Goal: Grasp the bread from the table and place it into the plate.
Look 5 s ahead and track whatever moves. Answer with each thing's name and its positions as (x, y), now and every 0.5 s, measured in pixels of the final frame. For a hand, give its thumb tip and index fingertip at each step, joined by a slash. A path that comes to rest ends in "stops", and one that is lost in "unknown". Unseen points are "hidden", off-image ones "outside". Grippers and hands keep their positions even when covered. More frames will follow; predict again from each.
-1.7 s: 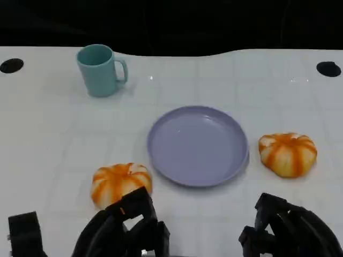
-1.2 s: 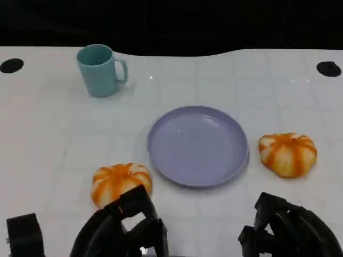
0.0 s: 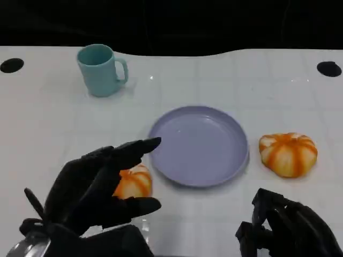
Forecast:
round striped bread roll: (121, 187) (121, 187) (121, 187) (121, 187) (121, 187) (121, 186) (121, 184) (119, 181) (116, 178) (101, 159) (107, 147)
left black robot hand: (161, 205)/(161, 140) (143, 203)/(147, 137) (137, 207)/(139, 151) (136, 206)/(138, 157) (135, 205)/(138, 160) (137, 203)/(139, 163) (141, 198)/(140, 165) (140, 192)/(138, 166) (139, 189)/(135, 164) (124, 162)/(122, 157) (126, 153)/(125, 147)

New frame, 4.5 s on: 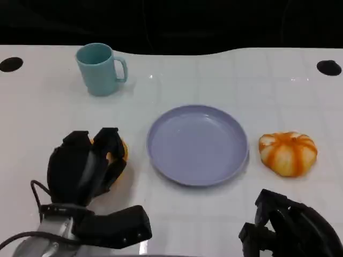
round striped bread roll: (101, 159) (107, 147) (129, 133) (162, 124) (180, 129) (180, 143) (176, 153) stops
left black robot hand: (124, 162)/(122, 157) (126, 153)/(125, 147) (143, 138)/(144, 133) (173, 128)/(175, 123) (194, 136)/(196, 129) (195, 148)/(207, 122) (190, 156)/(209, 113) (187, 164)/(199, 121) (172, 181)/(177, 157) (162, 196)/(162, 187) (160, 206)/(159, 202)
right black robot hand: (251, 226)/(258, 226) (251, 226)/(258, 226) (250, 228)/(257, 228) (249, 229)/(256, 229) (248, 230)/(255, 230) (248, 230)/(255, 230) (247, 231)/(254, 231) (246, 231)/(253, 231) (245, 231)/(252, 231) (246, 231)/(253, 231) (248, 232)/(255, 232)

